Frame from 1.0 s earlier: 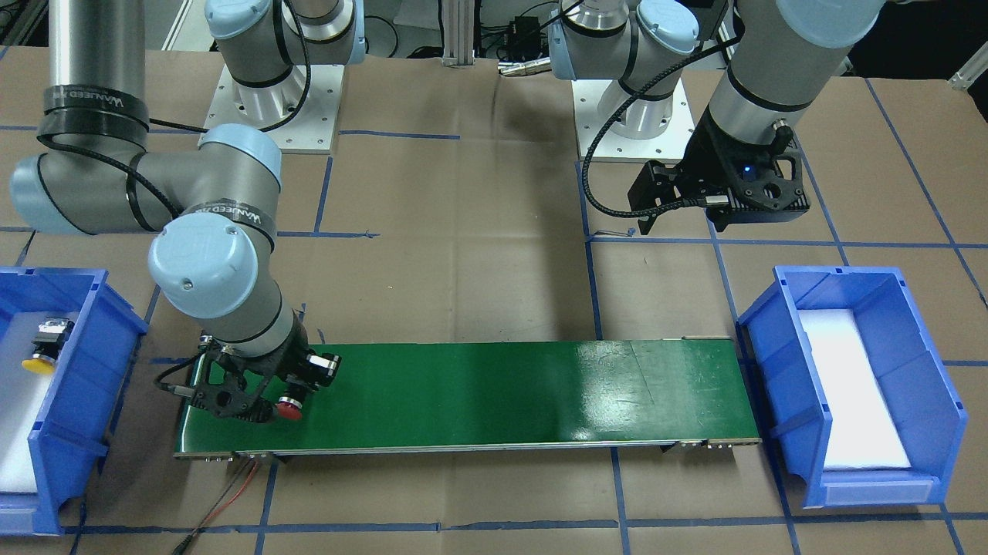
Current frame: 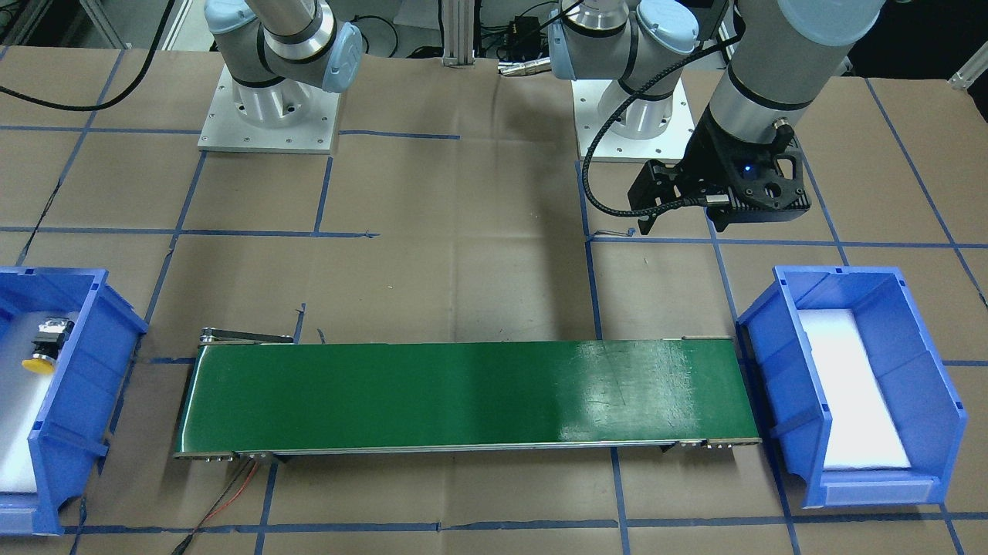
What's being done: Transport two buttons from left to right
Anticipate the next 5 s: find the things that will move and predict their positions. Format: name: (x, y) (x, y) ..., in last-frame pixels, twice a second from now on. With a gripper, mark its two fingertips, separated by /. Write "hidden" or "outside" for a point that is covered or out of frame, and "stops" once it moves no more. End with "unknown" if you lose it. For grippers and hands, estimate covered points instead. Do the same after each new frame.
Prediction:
robot's right gripper: outside outside (19, 396)/outside (36, 398)/(7, 399) (35, 412)/outside outside (14, 359)/outside (201, 268)/(117, 251) (298, 200)/(221, 186) (292, 186)/(215, 173) (315, 180)/(240, 173)

